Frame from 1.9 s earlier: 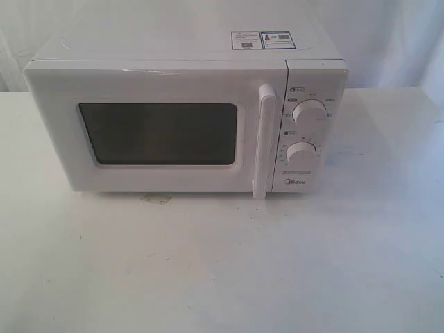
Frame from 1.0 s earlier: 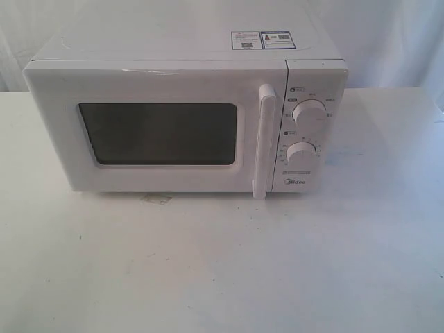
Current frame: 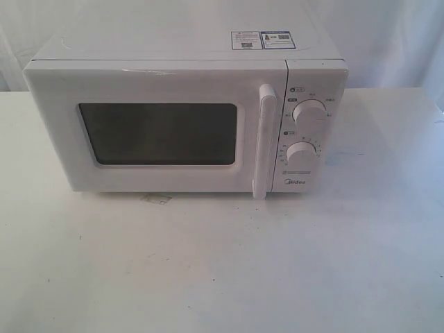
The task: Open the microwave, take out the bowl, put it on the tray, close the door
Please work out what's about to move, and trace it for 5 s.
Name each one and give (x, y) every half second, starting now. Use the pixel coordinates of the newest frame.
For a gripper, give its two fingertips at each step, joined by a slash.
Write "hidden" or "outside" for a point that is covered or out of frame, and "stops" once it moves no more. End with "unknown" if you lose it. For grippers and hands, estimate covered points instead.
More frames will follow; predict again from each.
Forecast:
robot's right gripper: outside outside outside outside outside (329, 125)/(330, 125) (358, 57)/(359, 56) (302, 110)/(302, 110) (287, 128)/(298, 114) (261, 141)/(281, 120) (248, 132)/(268, 111)

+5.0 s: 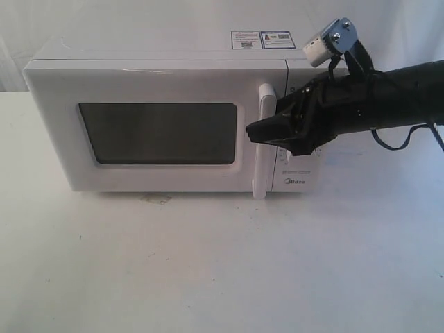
white microwave door: (164, 128) (162, 128) (161, 128) (160, 132) (160, 133) (161, 135) (160, 143) (160, 144) (159, 146) (158, 147) (135, 180)
robot's right gripper: (248, 132)/(268, 111) (246, 125)/(265, 109) (245, 122)/(256, 116) (242, 132)/(249, 123) (242, 137)/(248, 128) (238, 144)/(249, 129) (265, 161)/(276, 146) (304, 126)/(304, 126) (317, 83)/(317, 83) (288, 93)/(288, 92) (253, 145)/(253, 145)

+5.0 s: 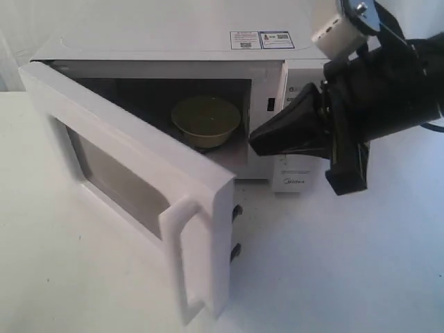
white microwave door: (135, 180) (63, 202) (45, 206) (40, 204) stops
robot's right gripper: (253, 145)/(253, 145) (257, 115)/(258, 115) (180, 183)/(181, 183) (153, 166)/(153, 166) (155, 175)/(155, 175) (158, 174)/(158, 174) (191, 151)/(191, 150) (167, 173)/(167, 169) (187, 159)/(190, 123) (189, 161)/(194, 127) (188, 157)/(193, 130)

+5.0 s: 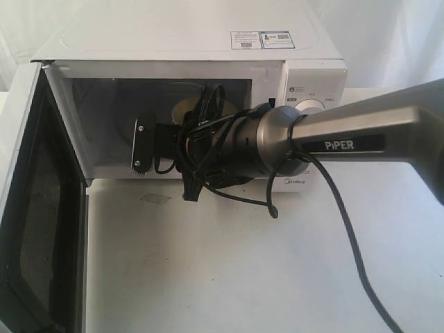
cream plastic bowl: (206, 121) (206, 121) (206, 121) (206, 121) (206, 121) (206, 121) (206, 121) (206, 121) (207, 121) (207, 119) (197, 142)
robot's right gripper: (188, 157)/(193, 130) (198, 139)/(198, 139) (199, 138)/(200, 129) (192, 143)/(199, 112) (193, 149)/(202, 115) (195, 154)/(203, 121) (184, 163)/(188, 129) (193, 161)/(196, 128) (190, 154)/(195, 126) (199, 141)/(199, 139) (176, 158)/(176, 156)

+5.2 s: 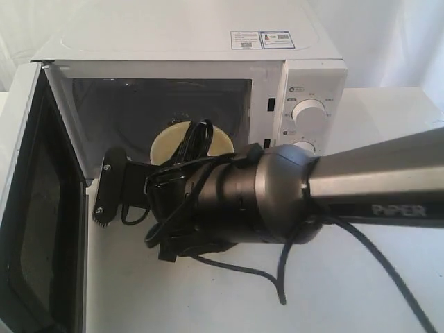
white microwave door: (39, 204) (39, 204) (39, 204) (39, 204) (39, 204) (39, 204) (39, 204) (39, 204) (39, 204) (63, 199) (136, 176)
cream plastic bowl: (192, 153) (222, 169) (264, 188) (306, 207) (325, 218) (330, 224) stops
robot's right gripper: (178, 186)/(179, 184) (239, 208)/(240, 205) (303, 254)/(304, 251) (298, 237)/(299, 234) (308, 246)/(309, 244) (301, 266)/(320, 232) (318, 207)/(321, 205) (351, 147)/(351, 146) outside outside (439, 186)/(439, 186)

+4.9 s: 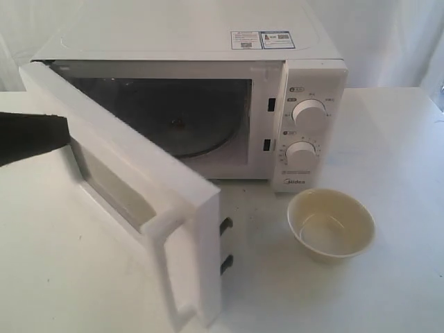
white microwave door: (128, 185) (157, 151) (163, 133) (163, 132) (164, 130) stops
robot's left gripper: (2, 153)/(3, 153) outside outside outside outside outside outside outside outside outside outside
robot's right gripper: outside (341, 197)/(341, 196) (213, 128)/(213, 128) (213, 101)/(213, 101) (235, 100)/(235, 100) (245, 77)/(245, 77) (271, 74)/(271, 74) (275, 69)/(275, 69) (301, 65)/(301, 65) outside outside

